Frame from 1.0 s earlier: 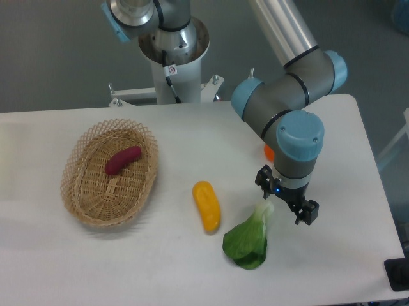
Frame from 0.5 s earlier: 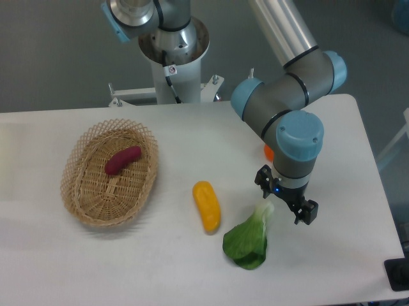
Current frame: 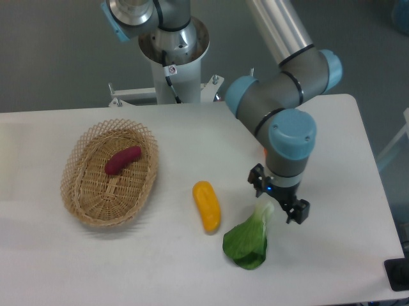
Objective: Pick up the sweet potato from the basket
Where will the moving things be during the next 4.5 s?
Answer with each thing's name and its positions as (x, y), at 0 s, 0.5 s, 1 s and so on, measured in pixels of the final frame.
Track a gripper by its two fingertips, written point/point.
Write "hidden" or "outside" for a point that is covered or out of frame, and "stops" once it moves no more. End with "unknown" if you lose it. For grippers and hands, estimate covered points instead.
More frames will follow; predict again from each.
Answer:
purple sweet potato: (123, 160) (123, 160) (123, 160) (123, 160) (123, 160) (124, 163) (126, 165) (138, 170) (184, 182) (240, 194)
gripper: (291, 218)/(263, 194) (227, 206)/(200, 183) (154, 172)/(128, 153) (132, 172)/(110, 151) (130, 178)/(108, 157) (126, 176)/(104, 155) (118, 173)/(112, 167) (127, 180)/(120, 175) (178, 194)/(169, 189) (241, 208)/(231, 203)

